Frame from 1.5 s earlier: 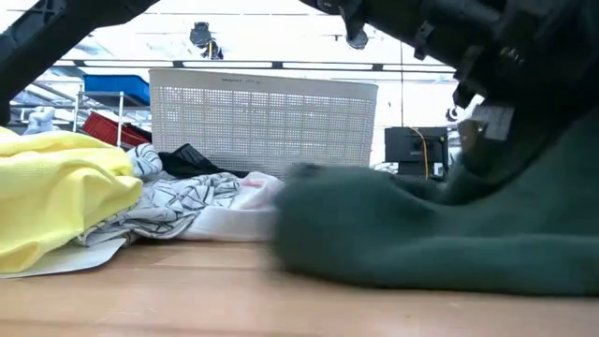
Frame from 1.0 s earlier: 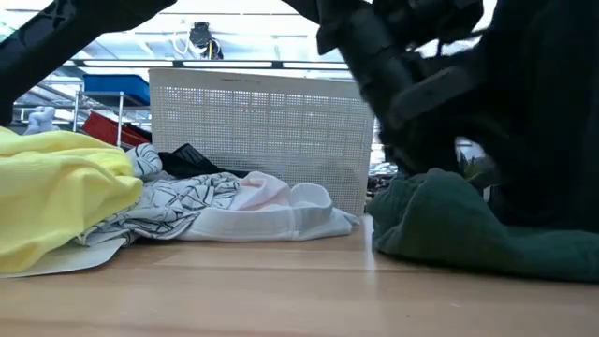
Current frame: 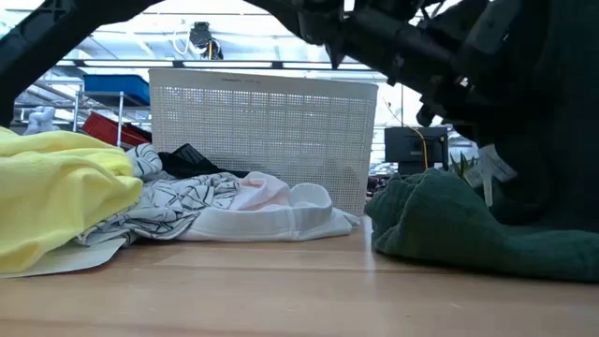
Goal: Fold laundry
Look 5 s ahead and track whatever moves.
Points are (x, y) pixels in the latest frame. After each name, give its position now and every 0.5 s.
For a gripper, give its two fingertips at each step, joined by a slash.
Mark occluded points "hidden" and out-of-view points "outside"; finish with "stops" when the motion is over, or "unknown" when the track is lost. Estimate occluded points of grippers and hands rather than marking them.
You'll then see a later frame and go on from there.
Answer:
dark green garment: (519, 173) (513, 158) (507, 143) (490, 149) (459, 183) (454, 195) stops
robot's left gripper: (522, 110)/(547, 97) (477, 142)/(491, 128) (381, 115)/(382, 101) outside outside outside outside outside outside outside outside
robot's right gripper: outside outside outside (424, 24)/(424, 24) (389, 28)/(395, 57) outside (597, 50)/outside (521, 156)/(532, 167) (493, 176)/(498, 181) (485, 157)/(485, 157) (536, 202)/(536, 202)

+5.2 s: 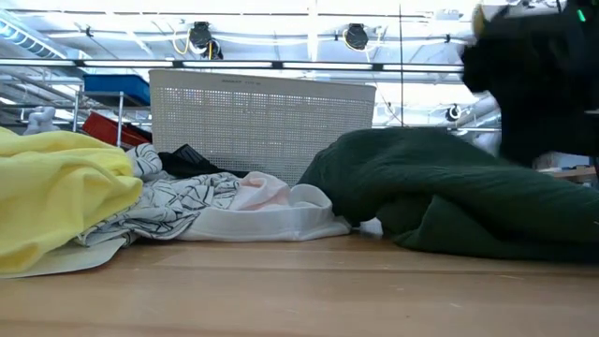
dark green garment: (454, 193) (446, 195) (437, 197) (431, 198) (431, 198) (431, 198) (432, 200) (434, 201) (434, 189) (443, 172) (461, 164)
robot's left gripper: outside outside outside outside outside (366, 150)/(362, 155) (347, 194)/(329, 213) (342, 214)/(340, 216) (321, 176)/(319, 177) (348, 103)/(348, 104) (384, 88)/(384, 89)
robot's right gripper: (490, 182)/(490, 182) (501, 48)/(501, 48) (407, 172)/(407, 172) (435, 127)/(435, 127) outside outside outside outside outside outside outside

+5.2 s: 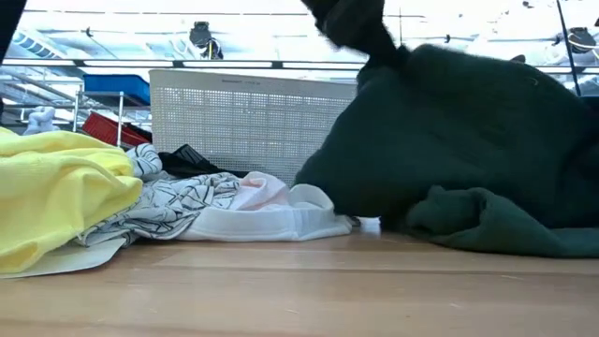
dark green garment: (468, 157) (477, 150) (475, 153) (475, 155) (475, 156) (477, 153) (505, 173) (505, 189) (501, 199) stops
robot's left gripper: (401, 51)/(402, 52) (424, 42)/(425, 42) (416, 40)/(416, 41) (414, 46)/(414, 47) (416, 46)/(417, 47) (419, 37)/(419, 38) (472, 68)/(473, 69) outside outside outside (505, 191)/(525, 223)
robot's right gripper: outside outside outside outside outside (584, 120)/(584, 120) outside outside outside outside outside

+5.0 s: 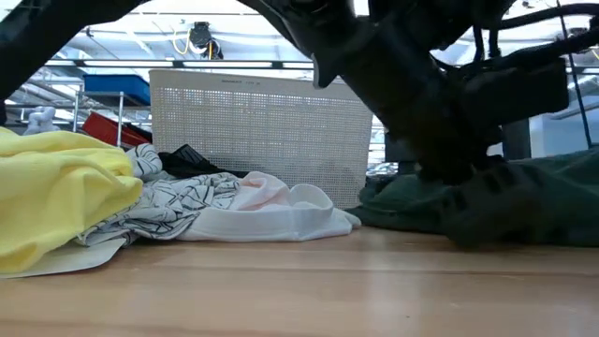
dark green garment: (501, 201) (498, 200) (498, 200) (498, 200) (498, 201) (496, 203) (480, 173) (465, 143) (452, 117) (443, 103) (424, 89)
robot's left gripper: (505, 191)/(525, 223) (455, 169)/(461, 192) (550, 73)/(588, 72) (542, 143)/(587, 166) (530, 173)/(566, 189) (499, 218)/(522, 237) (476, 246)/(477, 248) (434, 95)/(434, 95) (409, 11)/(409, 9) (386, 0)/outside outside
robot's right gripper: outside outside outside outside outside outside outside outside outside (583, 3)/(577, 7) outside

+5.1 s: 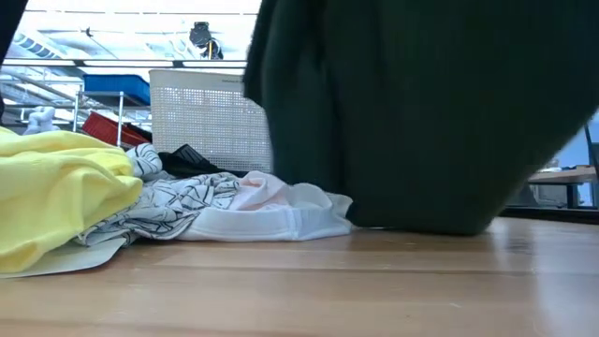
dark green garment: (419, 86) (393, 66) (402, 76) (434, 120) (432, 139) (431, 159) (432, 174) (434, 181) (432, 187) (429, 190) (426, 189)
robot's left gripper: outside outside outside outside (378, 36)/(378, 33) (343, 91)/(349, 71) (312, 71)/(316, 47) (453, 58)/(478, 46) (440, 187)/(464, 189) (444, 189)/(468, 187) (447, 184)/(473, 175)
robot's right gripper: outside outside outside outside outside (516, 113)/(516, 113) (498, 164)/(498, 164) (481, 160)/(481, 160) (500, 156)/(499, 158) (483, 54)/(480, 77) outside/(473, 13)

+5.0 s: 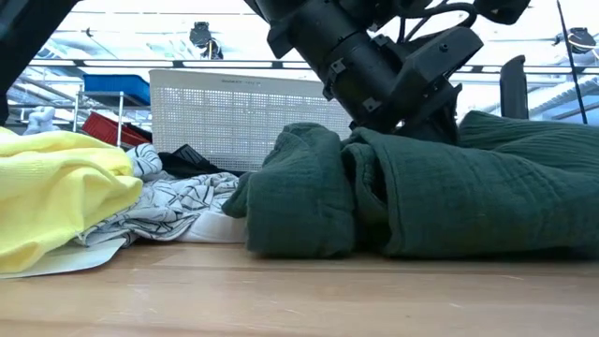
dark green garment: (426, 189) (427, 188) (427, 188) (427, 188) (428, 186) (429, 185) (426, 188) (423, 192) (435, 163) (468, 83) hidden
robot's left gripper: (447, 184)/(473, 175) (452, 178)/(481, 167) (452, 179)/(481, 166) (454, 177)/(481, 166) (428, 102)/(449, 84) outside outside outside outside outside outside
robot's right gripper: outside/(473, 13) (518, 15)/(497, 40) (527, 22)/(504, 46) (519, 7)/(495, 34) (520, 8)/(495, 34) (467, 54)/(444, 80) (439, 174)/(416, 185) (448, 266)/(427, 264) (458, 190)/(456, 190) (472, 39)/(470, 42) outside

